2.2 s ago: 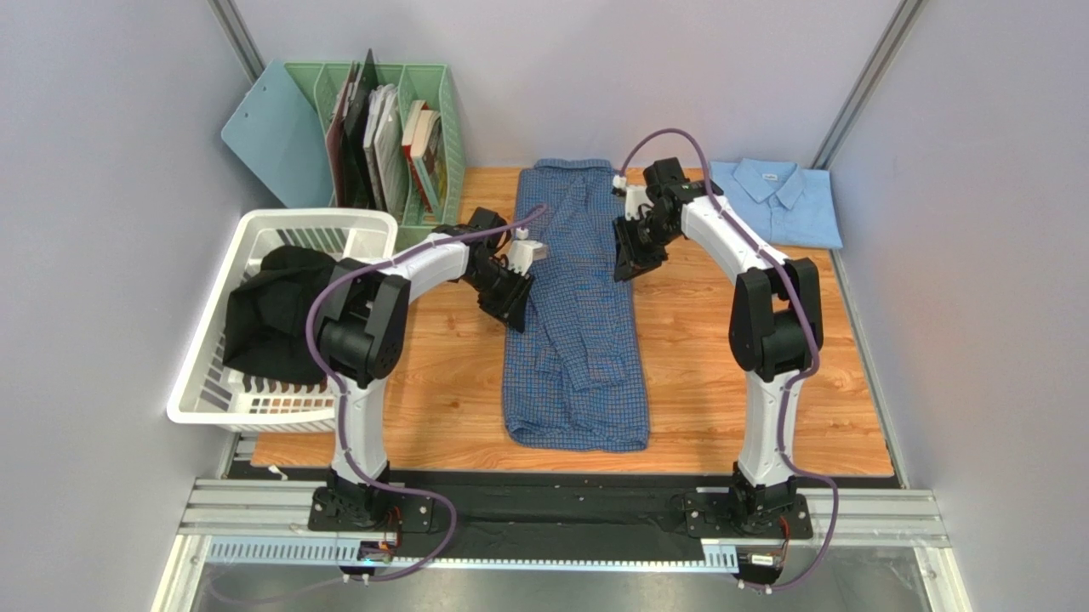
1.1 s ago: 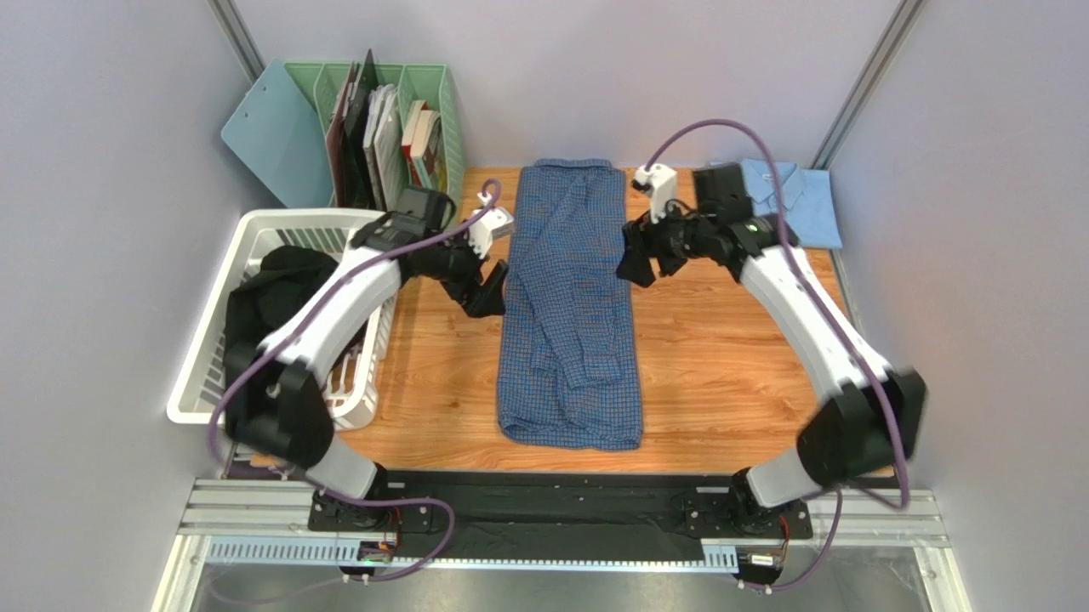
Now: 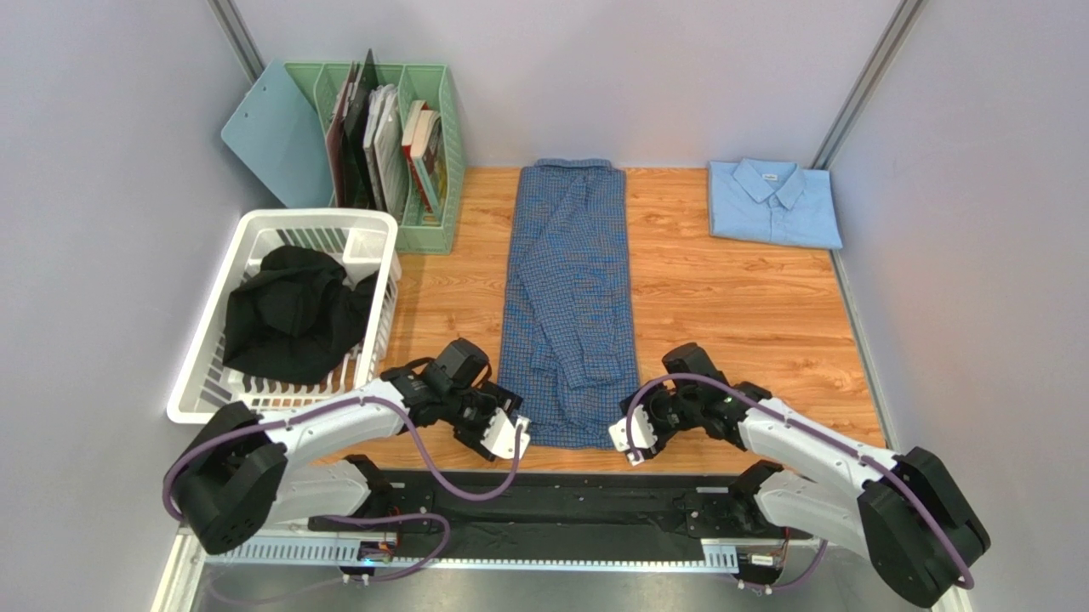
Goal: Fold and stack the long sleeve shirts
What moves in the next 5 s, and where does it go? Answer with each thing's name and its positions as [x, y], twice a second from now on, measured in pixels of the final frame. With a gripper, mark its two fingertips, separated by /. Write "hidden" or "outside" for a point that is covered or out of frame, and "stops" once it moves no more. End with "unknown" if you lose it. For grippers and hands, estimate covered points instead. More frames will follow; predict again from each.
dark blue checked shirt: [570, 309] [570, 314] [563, 340] [562, 318] [563, 289] [563, 282] [563, 282] [563, 282] [563, 286] [570, 298] [572, 301]
robot's left gripper: [511, 408]/[497, 437] [510, 417]/[510, 417] [500, 452]/[500, 452] [513, 375]/[513, 375] [525, 278]/[525, 278] [509, 277]/[511, 288] [479, 290]/[489, 303] [532, 307]/[540, 309] [528, 360]/[539, 354] [528, 360]/[538, 358] [550, 307]/[561, 305]
robot's right gripper: [632, 430]/[622, 406] [623, 423]/[623, 423] [632, 450]/[632, 450] [614, 356]/[614, 356] [608, 281]/[608, 281] [607, 295]/[608, 276] [606, 274]/[611, 266] [576, 319]/[583, 319] [580, 360]/[587, 364] [592, 360]/[600, 363] [577, 313]/[578, 314]

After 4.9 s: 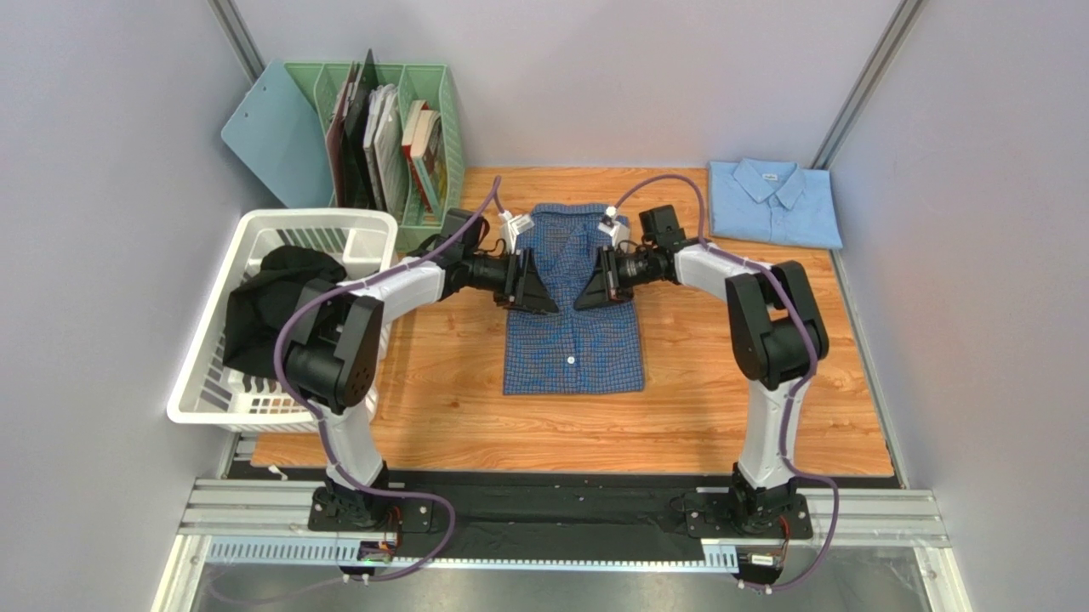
dark blue checked shirt: [572, 301] [572, 299] [587, 306] [587, 309] [582, 311] [582, 311] [582, 311] [582, 311] [576, 315] [572, 323] [572, 323]
robot's left gripper: [549, 311]/[559, 310] [555, 300]/[566, 298] [563, 313]/[576, 310] [554, 317]/[565, 313] [539, 332]/[551, 326] [551, 397]/[563, 389] [534, 385]/[544, 381] [557, 318]/[567, 313] [538, 321]/[548, 312] [521, 323]/[533, 347] [546, 395]/[543, 426]
robot's right gripper: [576, 306]/[577, 306] [576, 315]/[577, 316] [589, 316]/[594, 318] [613, 347]/[617, 349] [597, 358]/[608, 364] [587, 393]/[593, 398] [603, 384]/[609, 389] [594, 315]/[599, 319] [600, 314]/[603, 319] [586, 314]/[591, 315] [557, 334]/[561, 335]

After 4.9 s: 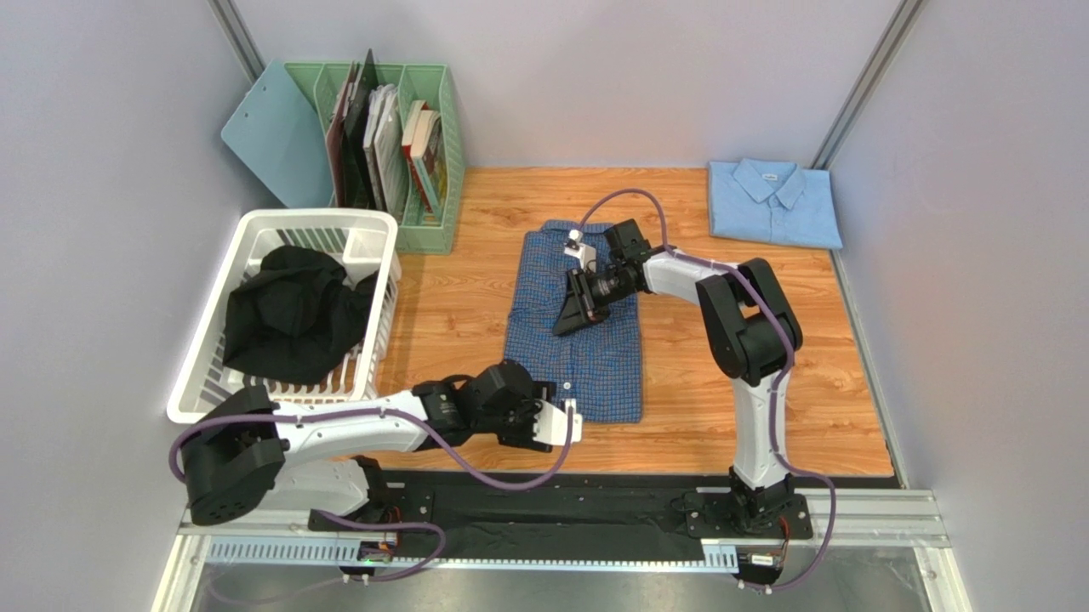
dark blue checked shirt: [572, 323] [572, 323] [571, 349] [571, 359] [572, 354] [570, 349] [566, 361] [562, 394] stops
robot's left gripper: [539, 395]/[538, 427] [554, 404]/[552, 414] [556, 413]/[556, 413] [548, 405]/[548, 405] [557, 362]/[557, 362] [549, 306]/[550, 320] [537, 344]/[539, 356] [531, 366]/[532, 383] [546, 364]/[546, 385] [553, 377]/[553, 389] [553, 373]/[553, 373]
robot's right gripper: [554, 332]/[559, 332] [558, 336]/[561, 337] [553, 378]/[556, 378] [549, 391]/[554, 391] [567, 303]/[572, 303] [574, 298]/[580, 298] [575, 323]/[580, 323] [571, 351]/[577, 352] [562, 327]/[567, 327] [564, 335]/[568, 336] [566, 340]/[569, 341]

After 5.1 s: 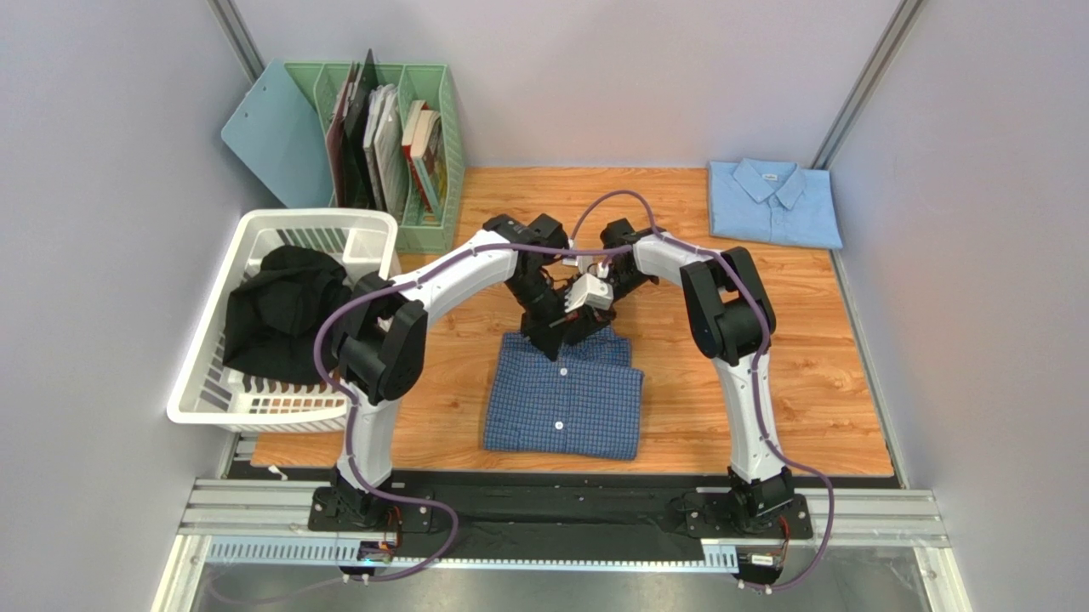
dark blue checked shirt: [565, 394] [558, 383] [559, 398] [560, 414] [560, 417] [560, 401] [560, 401] [561, 401] [570, 393] stops
robot's left gripper: [556, 360]/[556, 360] [548, 331]/[548, 331] [547, 332]/[547, 332] [547, 378]/[547, 378] [550, 365]/[550, 365] [552, 346]/[552, 346] [504, 321]/[510, 335] [503, 340]/[507, 346] [500, 328]/[505, 332] [502, 339]/[510, 344] [498, 364]/[498, 364]
robot's right gripper: [566, 342]/[570, 342] [566, 342]/[569, 342] [567, 330]/[571, 330] [564, 347]/[567, 347] [562, 365]/[565, 365] [566, 356]/[570, 356] [607, 320]/[620, 318] [613, 359]/[620, 356] [614, 349]/[614, 349] [607, 343]/[608, 343] [607, 343]/[607, 343]

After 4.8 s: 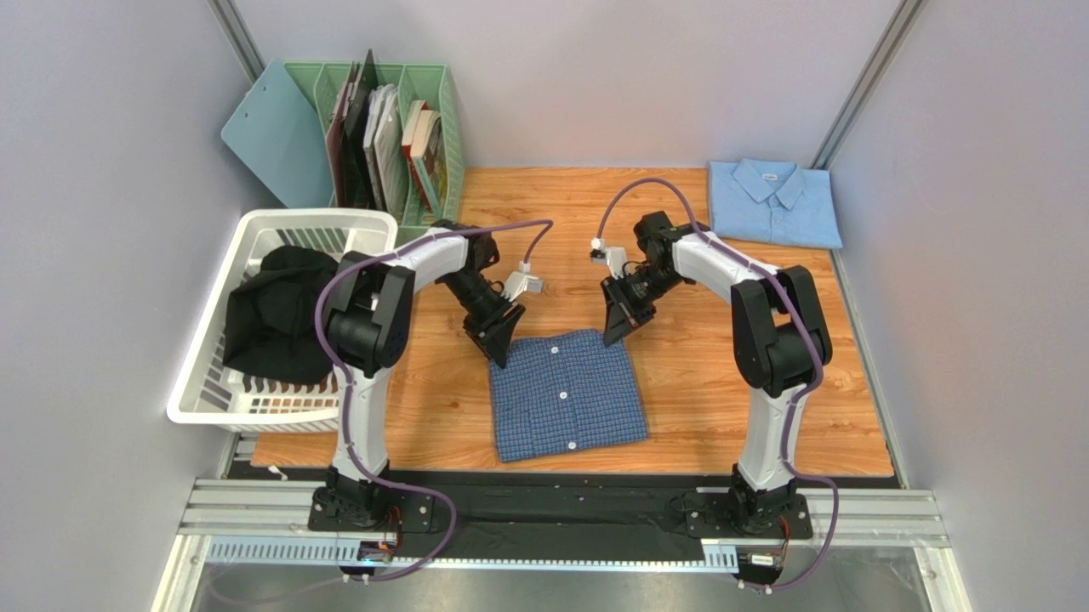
dark blue checked shirt: [567, 394] [553, 386] [547, 361] [546, 355] [550, 351] [575, 342] [574, 345] [566, 367] stops
robot's left gripper: [497, 362]/[504, 367] [495, 338]/[495, 338] [493, 308]/[497, 311] [511, 324]/[523, 344] [519, 392]/[539, 382] [527, 382]/[541, 374] [555, 313]/[567, 310] [531, 343]/[548, 339] [524, 330]/[541, 332] stops
robot's right gripper: [607, 343]/[607, 343] [607, 342]/[607, 342] [602, 313]/[616, 311] [549, 354]/[570, 349] [545, 383]/[563, 398] [583, 347]/[600, 364] [577, 315]/[585, 320] [584, 365]/[594, 371] [598, 295]/[620, 298] [601, 318]/[621, 324] [595, 323]/[606, 337]

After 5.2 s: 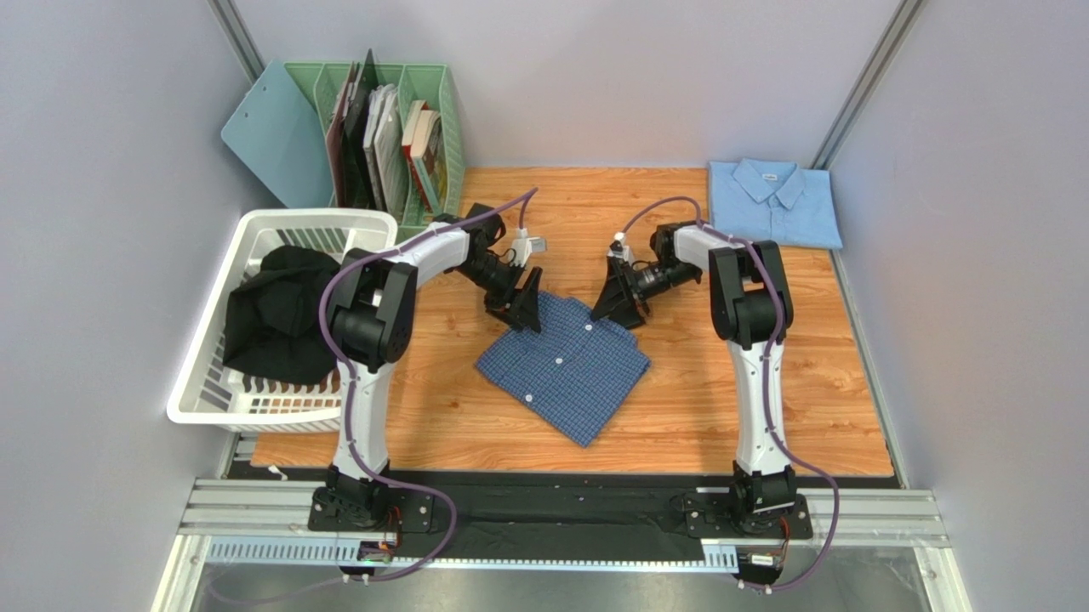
dark blue checked shirt: [563, 365] [551, 374] [598, 317] [611, 310] [617, 320] [619, 325] [611, 360] [604, 377] [598, 374] [592, 367] [592, 367]
robot's left gripper: [524, 329]/[540, 331] [522, 328]/[542, 331] [499, 282]/[521, 291] [468, 283]/[493, 288] [462, 296]/[488, 299] [467, 301]/[491, 302] [472, 311]/[491, 309] [521, 345]/[528, 344] [563, 329]/[564, 328] [521, 303]/[533, 301] [506, 376]/[517, 375]
robot's right gripper: [592, 319]/[601, 333] [581, 340]/[582, 341] [620, 283]/[621, 283] [614, 297]/[614, 296] [579, 383]/[585, 344] [620, 296]/[633, 277] [617, 396]/[619, 392] [622, 344]/[626, 340] [618, 410]/[622, 405] [597, 360]/[604, 353] [627, 361]/[633, 356]

